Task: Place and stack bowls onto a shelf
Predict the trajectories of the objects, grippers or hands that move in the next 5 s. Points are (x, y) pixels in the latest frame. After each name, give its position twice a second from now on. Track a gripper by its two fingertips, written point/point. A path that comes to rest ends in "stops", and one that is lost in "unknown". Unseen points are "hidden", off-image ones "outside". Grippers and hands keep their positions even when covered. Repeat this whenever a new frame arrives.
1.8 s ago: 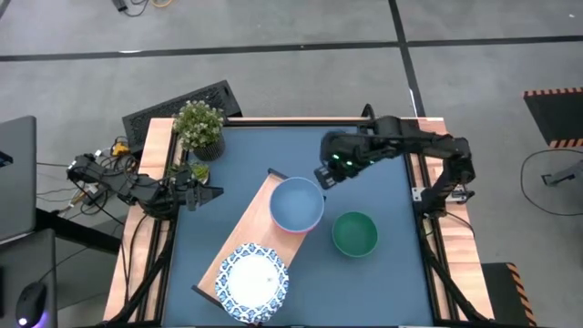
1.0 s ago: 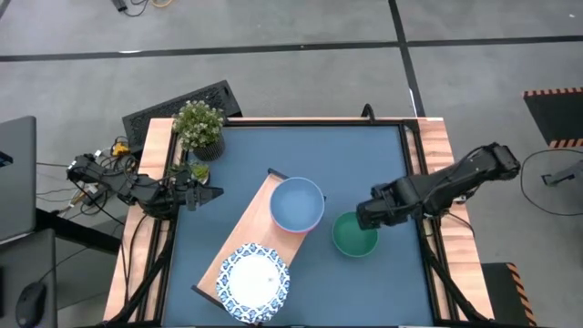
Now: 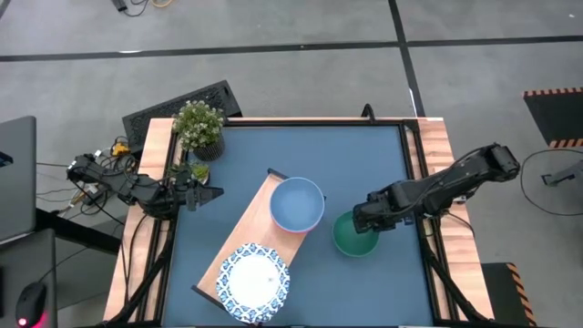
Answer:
green bowl: (355, 233) (341, 209) (327, 185) (313, 173) (302, 197) (300, 202) (298, 201) (301, 195) (301, 198) stops
robot's right gripper: (376, 230)/(376, 230) (382, 194)/(383, 194) (363, 160)/(364, 160) (330, 164)/(330, 164) (324, 189)/(324, 188) (320, 190)/(321, 189) (316, 187)/(319, 185) (319, 180)/(322, 179) (320, 184)/(324, 182) (314, 188)/(321, 183) (314, 175)/(322, 171)

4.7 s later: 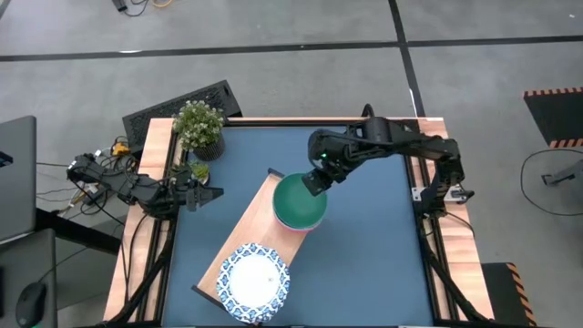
robot's left gripper: (223, 191)/(223, 192) (223, 192)/(223, 193) (223, 192)/(223, 193) (223, 193)/(223, 194) (223, 193)/(223, 193) (217, 189)/(213, 193) (196, 187)/(190, 192) (199, 194)/(194, 199) (216, 207)/(212, 212) (221, 215)/(217, 221) (223, 218)/(219, 224)
robot's right gripper: (313, 187)/(321, 182) (309, 171)/(315, 168) (314, 180)/(315, 180) (314, 180)/(314, 180) (333, 158)/(335, 156) (335, 160)/(335, 158) (373, 140)/(373, 137) (374, 169)/(373, 166) (369, 187)/(368, 185) (366, 192)/(366, 190) (362, 200)/(362, 198)

